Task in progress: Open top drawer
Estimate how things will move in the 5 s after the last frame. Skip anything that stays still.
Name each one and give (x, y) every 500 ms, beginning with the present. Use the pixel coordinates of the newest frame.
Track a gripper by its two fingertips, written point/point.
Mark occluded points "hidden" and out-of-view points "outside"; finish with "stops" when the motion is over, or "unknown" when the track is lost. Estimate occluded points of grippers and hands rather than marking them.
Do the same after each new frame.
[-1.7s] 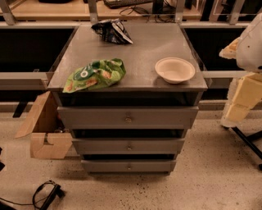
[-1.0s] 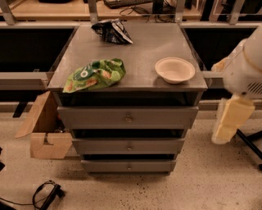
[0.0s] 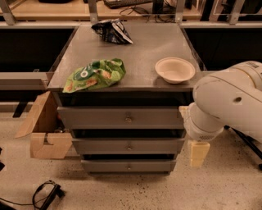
grey wooden drawer: (128, 114) (128, 114) (128, 114) (128, 114) (128, 114) (128, 115) (128, 116) (128, 118) stops
robot gripper with yellow fingers: (195, 166)/(181, 109) (191, 160)/(179, 107) (185, 154)/(176, 105) (179, 148)/(173, 104) (172, 142)/(169, 103) (173, 135)/(170, 108) (173, 128)/(171, 113) (173, 124)/(172, 118) (173, 128)/(172, 121) (173, 128)/(172, 121) (173, 133)/(172, 116)

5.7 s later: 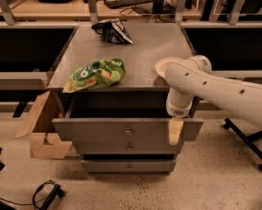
grey wooden drawer: (128, 120) (128, 122) (127, 125) (127, 127) (127, 127) (127, 128) (127, 128) (127, 128) (127, 128) (127, 131) (127, 132)
robot gripper with yellow fingers: (173, 144)/(170, 107) (175, 144)/(172, 118) (177, 144)/(175, 129) (178, 144)/(177, 136) (177, 146)/(177, 137) (177, 148)/(176, 138) (176, 154)/(175, 132) (178, 163)/(174, 122) (181, 166)/(176, 122) (183, 177)/(178, 138) (183, 173)/(181, 150)

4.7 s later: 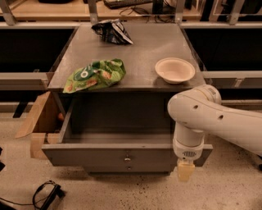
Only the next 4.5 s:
grey wooden drawer: (127, 131) (127, 133) (127, 136) (126, 144) stops
robot gripper with yellow fingers: (183, 181)/(179, 144) (184, 172)/(181, 152) (184, 169)/(183, 159) (187, 183)/(186, 174) (187, 183)/(186, 174) (188, 184)/(187, 175) (189, 186)/(187, 177) (190, 189)/(187, 173) (192, 199)/(187, 163) (194, 205)/(186, 156)

